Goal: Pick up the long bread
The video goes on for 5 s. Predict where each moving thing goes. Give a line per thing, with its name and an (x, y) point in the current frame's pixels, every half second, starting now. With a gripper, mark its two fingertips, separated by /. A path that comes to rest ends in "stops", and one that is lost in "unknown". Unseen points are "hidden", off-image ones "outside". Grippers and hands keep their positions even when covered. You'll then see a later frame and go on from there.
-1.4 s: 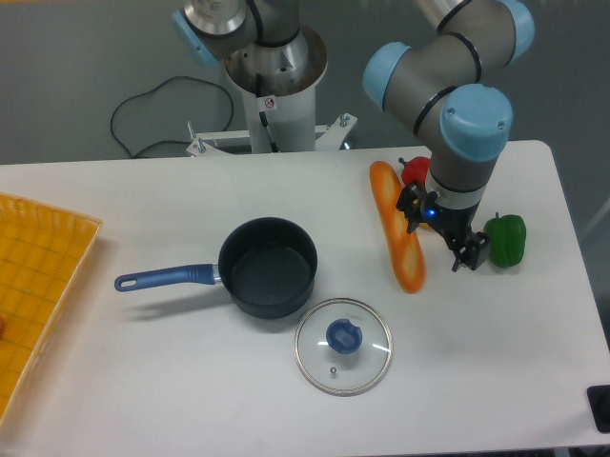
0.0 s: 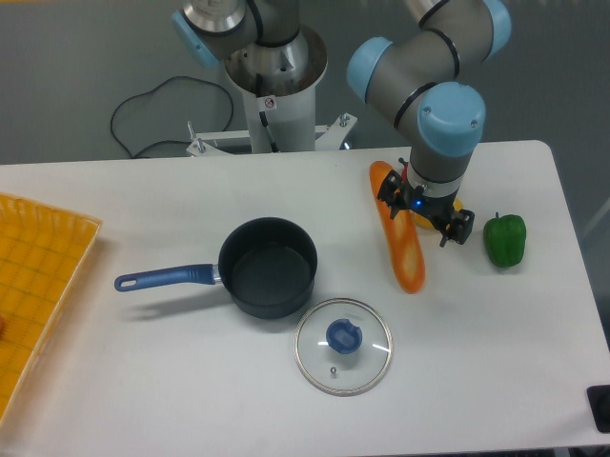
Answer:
long orange bread: (397, 227) (397, 227) (397, 227) (397, 227) (397, 226) (396, 226) (396, 226) (396, 226) (393, 222) (376, 214) (356, 213)
gripper: (444, 237)/(397, 213) (437, 233)/(387, 218) (429, 239)/(383, 224) (425, 247)/(380, 231) (427, 253)/(383, 238) (418, 253)/(388, 243) (409, 251)/(396, 247) (407, 249)/(403, 248) (410, 245)/(403, 243) (391, 236)/(383, 233) (361, 238)/(355, 235)

